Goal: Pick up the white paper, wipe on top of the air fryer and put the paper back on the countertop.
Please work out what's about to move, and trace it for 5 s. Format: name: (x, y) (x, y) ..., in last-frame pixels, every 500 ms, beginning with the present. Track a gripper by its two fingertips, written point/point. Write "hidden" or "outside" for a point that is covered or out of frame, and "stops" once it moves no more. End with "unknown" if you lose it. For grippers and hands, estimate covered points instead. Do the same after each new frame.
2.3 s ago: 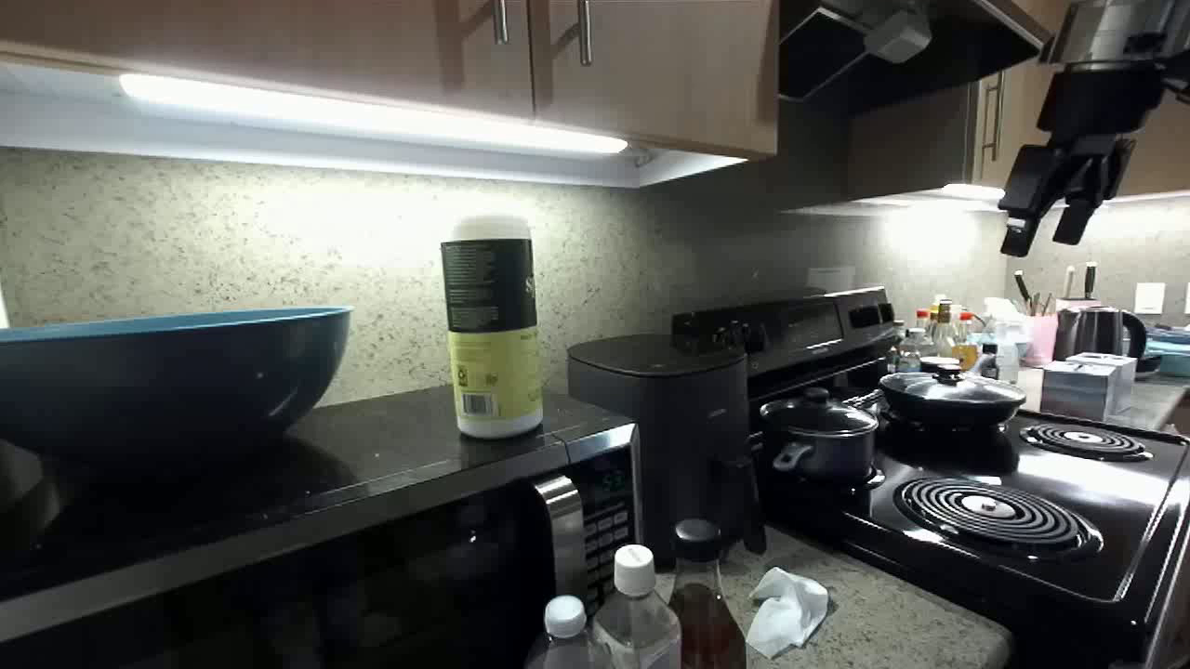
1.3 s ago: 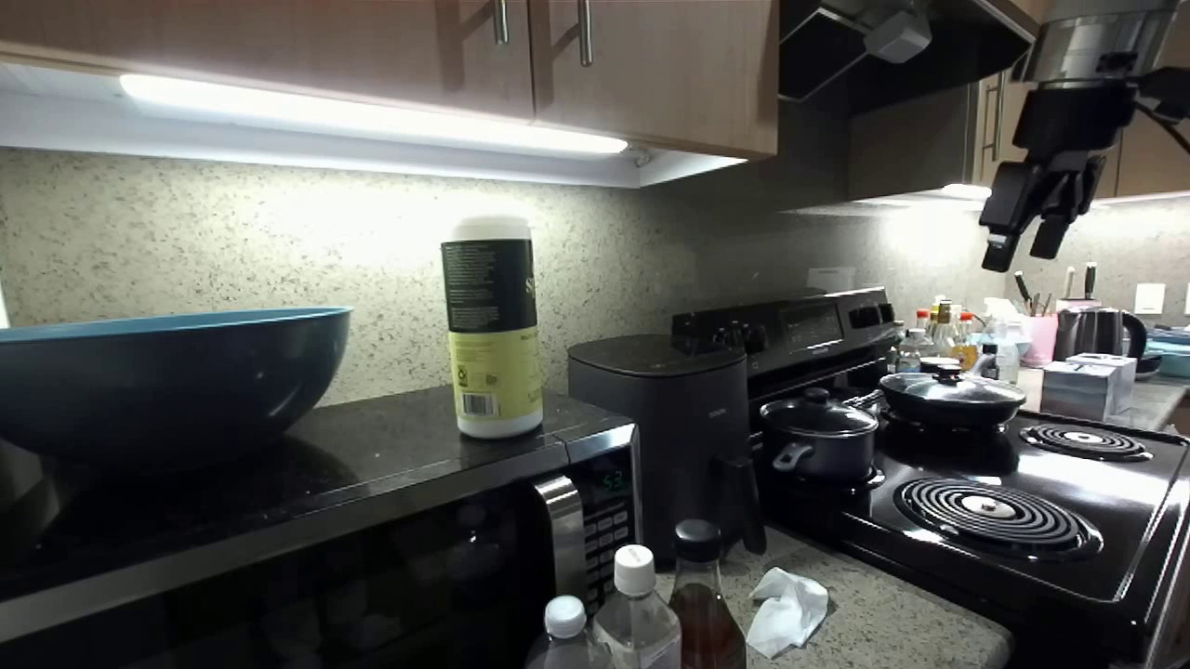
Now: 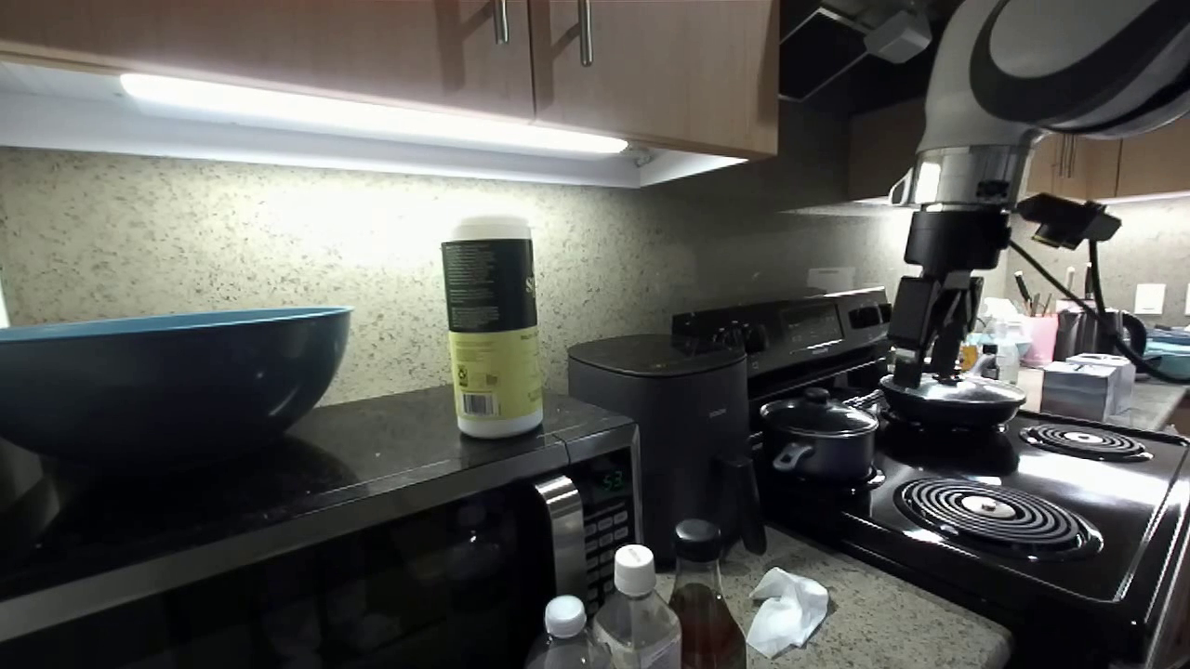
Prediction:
crumpled white paper: (786, 611) (786, 611) (786, 611) (786, 611) (786, 611) (786, 611) (786, 611) (786, 611) (786, 603) (759, 522) (747, 422)
gripper: (942, 372)/(908, 384) (912, 425)/(879, 444) (901, 436)/(868, 456) (879, 511)/(847, 539) (871, 517)/(839, 547) (849, 564)/(818, 599) (817, 579)/(794, 605) (804, 593)/(796, 601) (806, 593)/(806, 593) (777, 509)/(777, 509) (767, 403)/(766, 404)

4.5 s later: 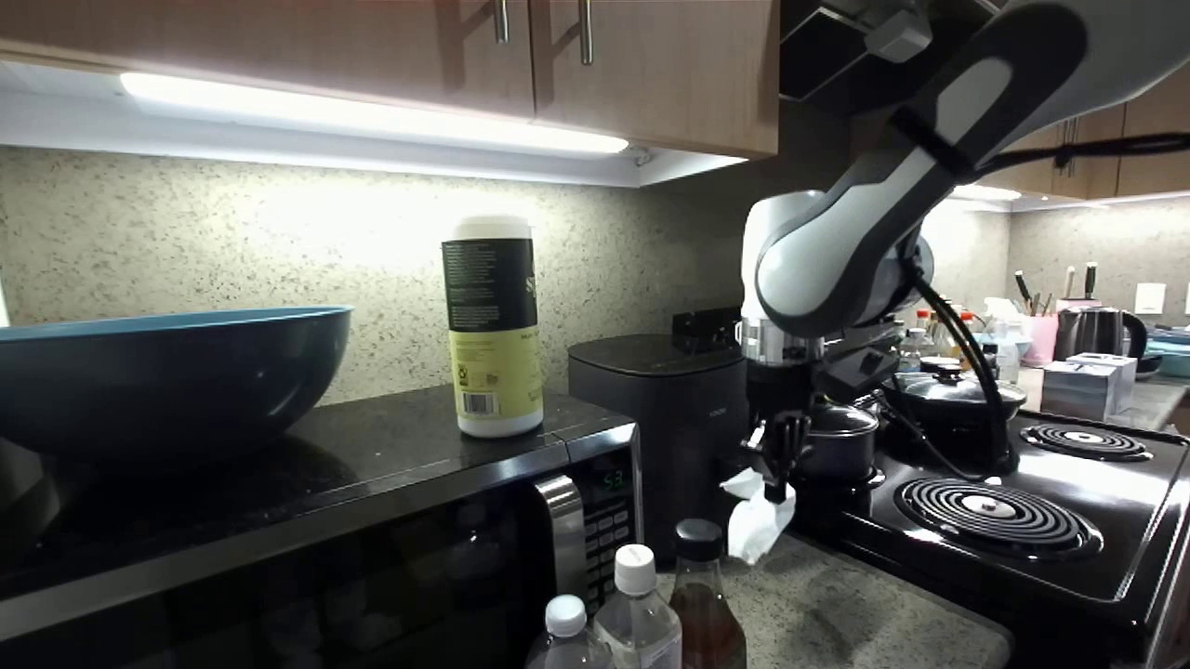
crumpled white paper: (757, 515) (746, 415) (713, 379) (680, 351) (677, 357) (670, 355) (707, 346) (709, 345) (670, 348) (647, 348) (632, 346)
gripper: (776, 501)/(775, 501) (767, 400)/(766, 400) (746, 375)/(745, 375) (700, 346)/(699, 346) (697, 351)/(695, 351) (684, 362)/(683, 362) (718, 346)/(717, 346) (728, 349)/(727, 349) (676, 353)/(675, 353) (662, 354)/(660, 354) (635, 350)/(634, 350)

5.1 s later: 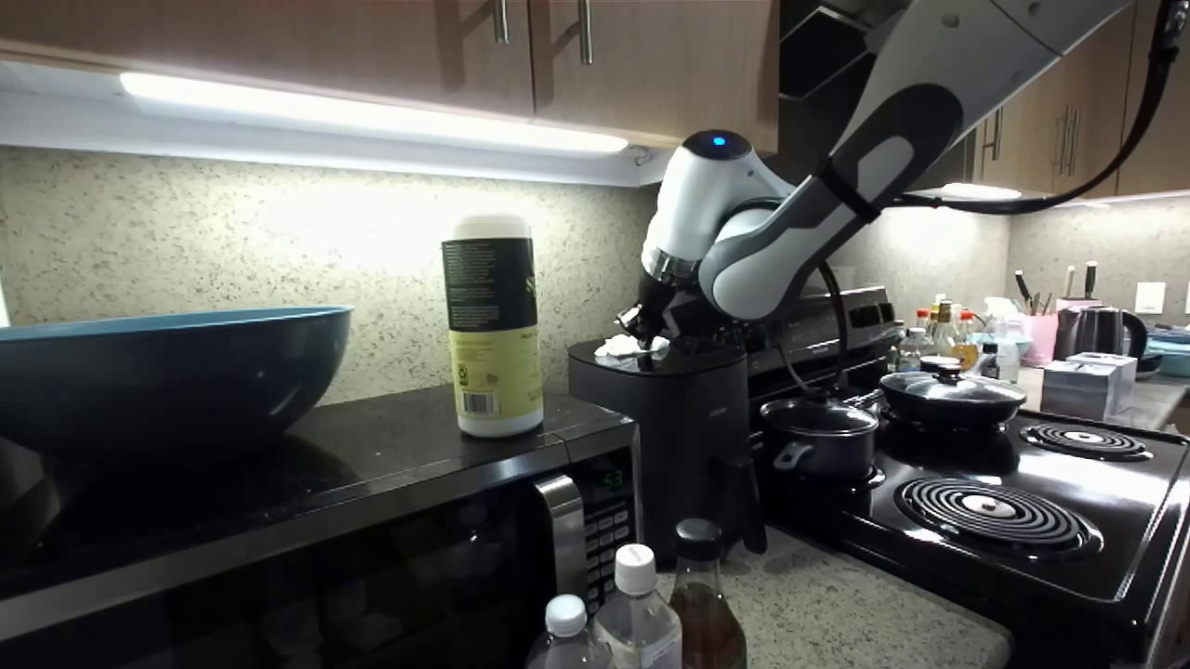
crumpled white paper: (628, 346) (646, 345) (664, 344) (678, 344) (635, 347) (592, 349) (613, 343) (641, 341) (664, 344) (715, 351) (737, 355)
gripper: (643, 346)/(642, 347) (687, 340)/(686, 340) (708, 346)/(706, 346) (691, 347)/(690, 347) (646, 345)/(645, 345) (605, 349)/(604, 350) (633, 340)/(632, 341) (658, 337)/(657, 338) (679, 351)/(678, 351) (742, 345)/(741, 346) (758, 352)/(756, 352)

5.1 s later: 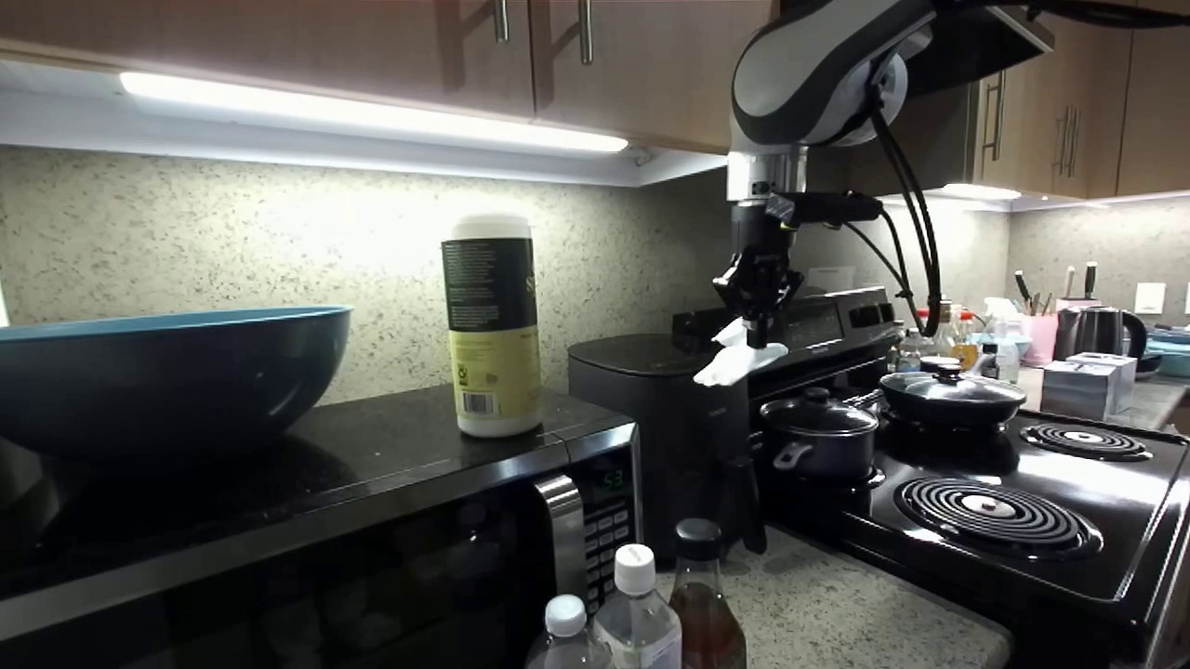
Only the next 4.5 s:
crumpled white paper: (738, 355) (746, 362) (801, 444) (804, 491) (806, 539) (818, 583) (835, 626) (841, 644) stops
gripper: (758, 346)/(757, 347) (763, 352)/(762, 352) (820, 428)/(819, 428) (826, 429)/(825, 429) (825, 508)/(824, 508) (829, 550)/(827, 550) (844, 594)/(842, 595) (854, 651)/(852, 652) (846, 643)/(831, 651) (846, 603)/(804, 625)

